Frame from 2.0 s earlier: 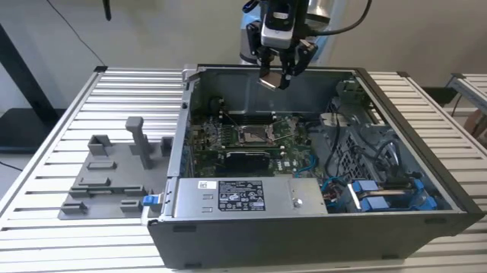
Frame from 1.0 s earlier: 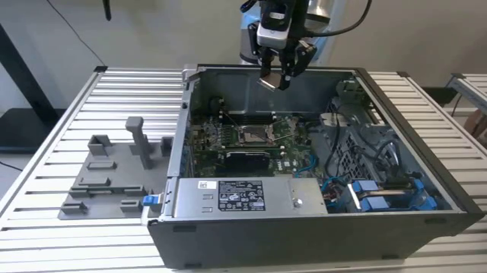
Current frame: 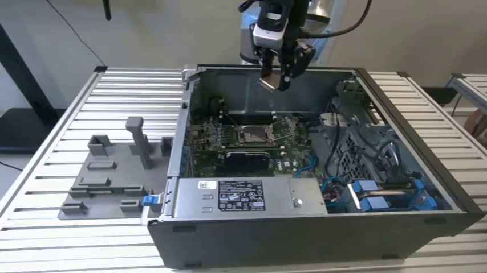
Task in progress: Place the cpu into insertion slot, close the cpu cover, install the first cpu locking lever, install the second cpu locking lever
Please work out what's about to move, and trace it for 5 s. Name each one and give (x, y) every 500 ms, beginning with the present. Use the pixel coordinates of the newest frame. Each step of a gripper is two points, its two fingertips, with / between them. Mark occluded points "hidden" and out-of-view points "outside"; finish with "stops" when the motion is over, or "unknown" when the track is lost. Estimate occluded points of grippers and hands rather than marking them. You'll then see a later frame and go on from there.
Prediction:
gripper: (283, 89)/(267, 79) (282, 89)/(267, 79) (282, 90)/(268, 79) (282, 90)/(268, 79) (282, 91)/(269, 80) (282, 91)/(269, 80) (280, 91)/(268, 80) (279, 92)/(267, 80) (277, 93)/(266, 81) stops

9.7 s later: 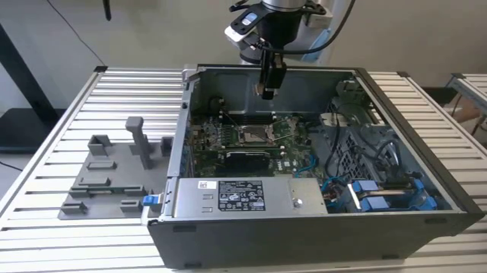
square CPU chip: (266, 88) (266, 88) (266, 89) (266, 90) (266, 90) (266, 91) (266, 91) (266, 91) (266, 94) (264, 96) (263, 99)
gripper: (267, 98)/(264, 86) (267, 99)/(264, 86) (266, 99)/(263, 87) (266, 100)/(263, 87) (266, 100)/(263, 88) (266, 101)/(263, 88) (266, 101)/(263, 88) (266, 101)/(263, 89) (265, 103)/(262, 91) (265, 105)/(261, 93) (263, 108)/(260, 96)

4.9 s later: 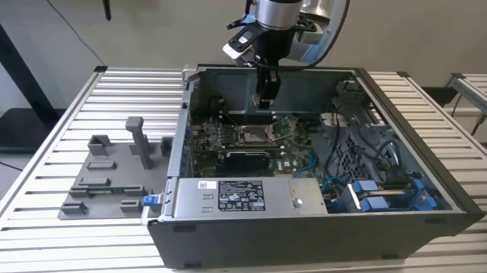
square CPU chip: (263, 99) (263, 101) (262, 104) (262, 106) (261, 109) (261, 112) (260, 115) (259, 118) (259, 120) (258, 121) (258, 124)
gripper: (263, 107)/(260, 95) (263, 111)/(260, 98) (262, 114)/(259, 101) (261, 117)/(258, 104) (261, 119)/(258, 107) (260, 122)/(257, 109) (259, 124)/(257, 112) (259, 127)/(256, 115) (259, 129)/(256, 117) stops

